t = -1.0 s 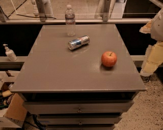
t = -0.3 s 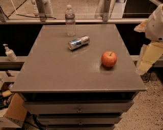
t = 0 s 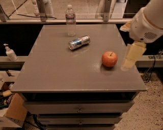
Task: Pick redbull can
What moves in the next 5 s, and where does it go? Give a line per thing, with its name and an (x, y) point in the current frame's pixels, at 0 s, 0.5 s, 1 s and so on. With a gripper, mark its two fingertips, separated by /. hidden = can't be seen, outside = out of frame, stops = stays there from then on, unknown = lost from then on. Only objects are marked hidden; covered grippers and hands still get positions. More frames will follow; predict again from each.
silver and blue Red Bull can: (79, 42) (79, 42) (79, 42) (79, 42) (79, 42) (79, 42) (78, 42) (79, 41) (80, 40) (81, 38) (80, 36)
robot gripper: (125, 70)/(121, 29) (106, 64)/(104, 28) (96, 61)/(95, 27) (92, 58)/(91, 25) (86, 55)/(86, 25) (79, 53)/(81, 26) (78, 49)/(80, 31) (80, 45)/(80, 35) (83, 42)/(83, 36) (83, 40)/(84, 34) (82, 38)/(83, 32)

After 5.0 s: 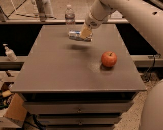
silver and blue Red Bull can: (80, 36) (82, 37) (81, 42) (80, 47) (79, 47) (79, 48) (79, 47) (79, 46) (78, 47) (78, 49) (78, 45)
robot gripper: (82, 38)/(83, 32) (83, 37)/(83, 32) (82, 42)/(82, 38) (81, 46)/(82, 42) (81, 47)/(81, 43) (80, 49)/(81, 43) (80, 54)/(82, 39) (80, 58)/(82, 36) (79, 59)/(81, 39) (79, 56)/(80, 44) (79, 51)/(81, 42)

